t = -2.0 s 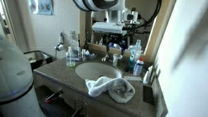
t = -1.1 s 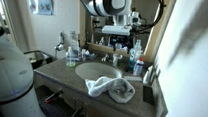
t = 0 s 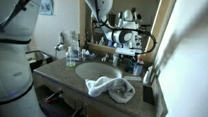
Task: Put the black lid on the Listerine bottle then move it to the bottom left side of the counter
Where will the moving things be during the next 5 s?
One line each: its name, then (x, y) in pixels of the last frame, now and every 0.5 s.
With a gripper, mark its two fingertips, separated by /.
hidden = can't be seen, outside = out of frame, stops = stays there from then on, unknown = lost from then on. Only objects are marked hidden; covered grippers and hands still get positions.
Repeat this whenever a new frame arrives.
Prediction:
black lid: (127, 69) (127, 69) (127, 69) (127, 69) (127, 67) (130, 57) (133, 44) (138, 37) (138, 39) stops
gripper: (133, 65)/(123, 63) (132, 68)/(123, 65) (131, 70)/(123, 67) (129, 71)/(125, 69) (130, 68)/(126, 67) (131, 59)/(127, 57) (136, 44)/(131, 44) (140, 37)/(135, 37) (141, 40)/(136, 40) (141, 41)/(137, 41) (141, 42)/(136, 42)

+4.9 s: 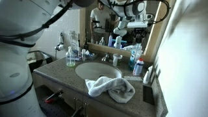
gripper: (141, 42)/(137, 42) (140, 42)/(135, 42) (141, 43)/(133, 42) (142, 45)/(132, 43) (143, 47)/(133, 45) (144, 49)/(134, 47) (142, 52)/(133, 50) (140, 53)/(132, 52) stops

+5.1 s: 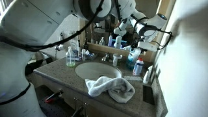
black lid: (137, 44) (137, 44) (136, 43) (134, 43) stops
gripper: (140, 53)/(132, 51) (140, 52)/(131, 50) (139, 50)/(131, 48) (138, 51)/(129, 49) (136, 49)/(127, 48) (137, 51)/(128, 49) (138, 52)/(129, 50) (137, 51)/(128, 50) (138, 48)/(128, 47) (136, 48)/(129, 48) (135, 47)/(130, 47)

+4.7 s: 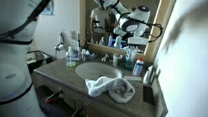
black lid: (133, 43) (133, 42) (133, 42) (136, 37) (138, 32) (133, 26) (126, 24) (118, 22) (110, 22) (104, 22) (100, 23)
Listerine bottle with blue liquid: (131, 57) (130, 57) (130, 57) (133, 52) (137, 48) (131, 43) (124, 41) (116, 39) (109, 38) (103, 38) (99, 39)
gripper: (135, 48)/(130, 47) (135, 47)/(130, 47) (136, 46)/(131, 46) (139, 41)/(134, 41) (141, 36)/(136, 36) (136, 31)/(130, 31) (129, 29)/(123, 29) (120, 26)/(115, 26) (113, 25)/(108, 25) (106, 27)/(101, 27) (99, 29)/(94, 29)

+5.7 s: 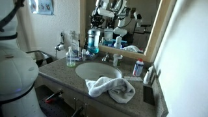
black lid: (95, 25) (97, 25) (98, 25) (97, 24) (90, 20) (79, 13) (69, 11) (60, 14) (52, 17) (49, 21) (53, 29)
Listerine bottle with blue liquid: (94, 40) (95, 40) (97, 40) (95, 40) (89, 36) (80, 31) (69, 29) (60, 32) (51, 34) (47, 39) (51, 46)
gripper: (97, 29)/(92, 28) (101, 28)/(97, 28) (101, 28)/(97, 28) (99, 29)/(95, 28) (93, 24)/(88, 24) (82, 17)/(77, 17) (70, 12)/(65, 12) (59, 12)/(54, 12) (52, 17)/(47, 16) (51, 25)/(45, 24) (55, 32)/(50, 31)

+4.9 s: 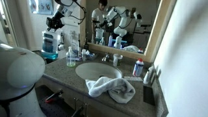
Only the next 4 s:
black lid: (52, 27) (57, 33) (57, 36) (57, 39) (57, 39) (55, 40) (53, 40) stops
Listerine bottle with blue liquid: (50, 44) (55, 50) (56, 53) (56, 56) (56, 56) (56, 57) stops
gripper: (54, 31)/(49, 30) (59, 36)/(54, 36) (60, 40)/(55, 40) (60, 42)/(55, 43) (60, 43)/(55, 43) (62, 41)/(52, 43) (62, 41)/(52, 42) (62, 41)/(52, 42) (61, 40)/(51, 41)

